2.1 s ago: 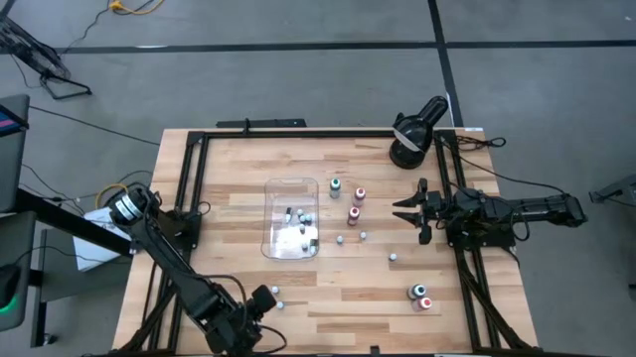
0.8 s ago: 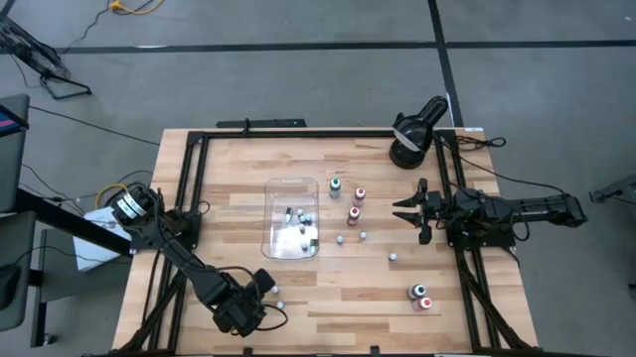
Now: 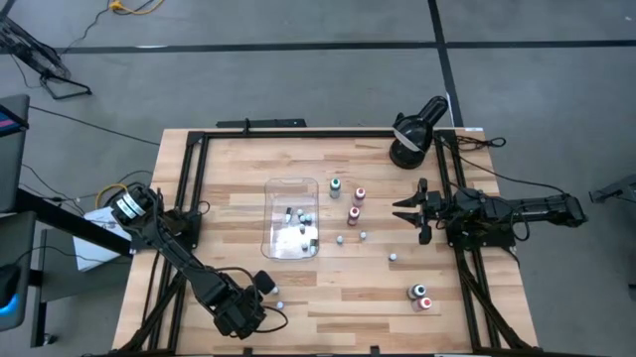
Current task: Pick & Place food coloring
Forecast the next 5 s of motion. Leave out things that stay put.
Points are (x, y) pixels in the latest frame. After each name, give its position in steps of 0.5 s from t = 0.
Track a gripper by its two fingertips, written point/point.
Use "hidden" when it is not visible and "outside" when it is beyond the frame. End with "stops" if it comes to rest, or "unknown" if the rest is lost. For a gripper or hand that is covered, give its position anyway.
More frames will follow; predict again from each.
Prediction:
robot's left gripper: (260, 305)/(257, 308) (248, 301)/(245, 304) (244, 280)/(242, 285) (274, 227)/(274, 232) (278, 186)/(280, 190) (299, 192)/(300, 196) (308, 200)/(307, 204) (308, 203)/(307, 207) (309, 207)/(309, 211) stops

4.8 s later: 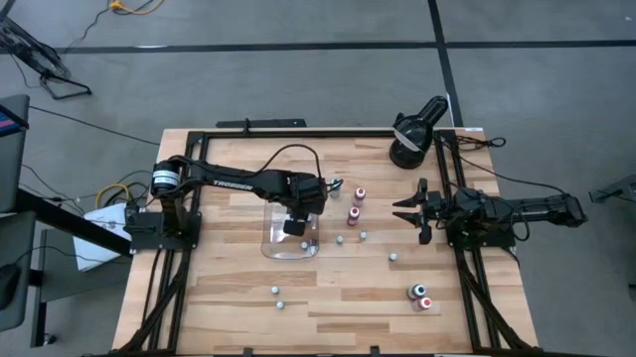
robot's left gripper: (310, 207)/(308, 212) (310, 209)/(309, 214) (310, 207)/(308, 214) (310, 205)/(308, 212) (305, 202)/(302, 209) (265, 255)/(257, 259) (230, 294)/(221, 296) (262, 304)/(254, 306) (278, 293)/(270, 296) stops

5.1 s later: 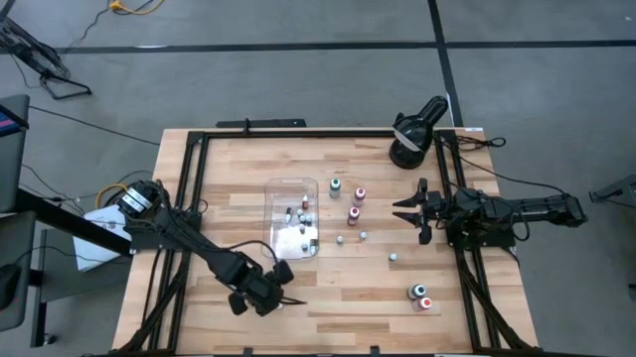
robot's left gripper: (277, 291)/(271, 296) (275, 297)/(271, 300) (264, 301)/(261, 303) (259, 294)/(256, 296) (274, 261)/(272, 264) (285, 218)/(285, 221) (283, 187)/(284, 190) (285, 187)/(286, 190) (299, 202)/(299, 205) stops

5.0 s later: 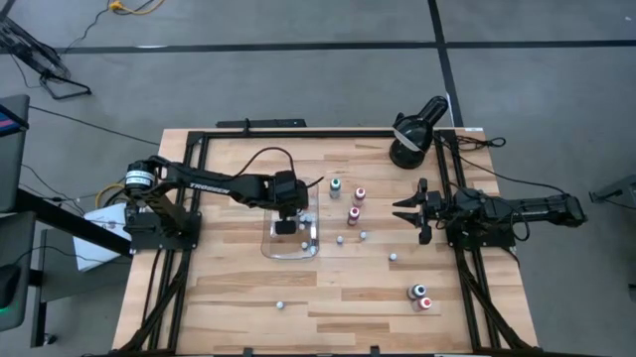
robot's left gripper: (298, 203)/(298, 206) (297, 207)/(297, 211) (298, 212)/(297, 216) (299, 213)/(297, 219) (299, 213)/(297, 220) (301, 217)/(298, 225) (281, 256)/(275, 261) (261, 300)/(253, 303) (276, 310)/(269, 312) (286, 306)/(280, 309) (282, 304)/(275, 307)

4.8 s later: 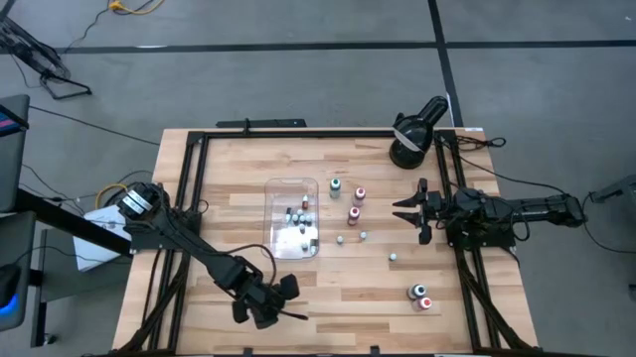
robot's left gripper: (283, 307)/(277, 310) (283, 304)/(277, 307) (282, 305)/(278, 307) (288, 296)/(286, 299) (313, 234)/(312, 239) (300, 194)/(302, 197) (297, 198)/(298, 202) (301, 210)/(300, 213) (302, 207)/(301, 211) (303, 208)/(301, 215) (305, 203)/(304, 211)

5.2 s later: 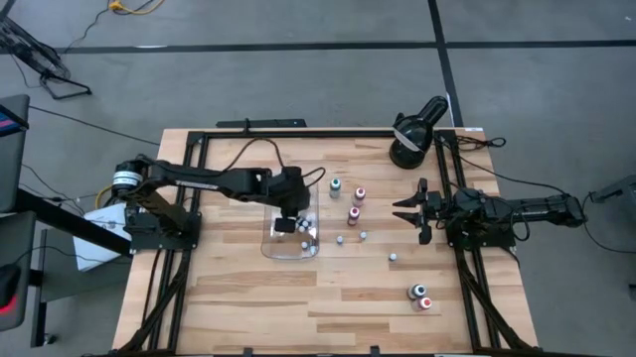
robot's left gripper: (306, 199)/(305, 207) (318, 206)/(315, 214) (311, 201)/(310, 209) (264, 199)/(265, 207) (242, 198)/(242, 206) (240, 202)/(240, 210) (244, 209)/(242, 218) (249, 208)/(249, 216) stops
robot's right gripper: (392, 213)/(392, 206) (392, 213)/(392, 206) (392, 213)/(392, 206) (392, 213)/(392, 206) (392, 213)/(392, 206) (392, 213)/(392, 206) (392, 213)/(392, 206) (392, 213)/(392, 206) (392, 213)/(392, 206) (396, 206)/(395, 200) (433, 179)/(429, 174)

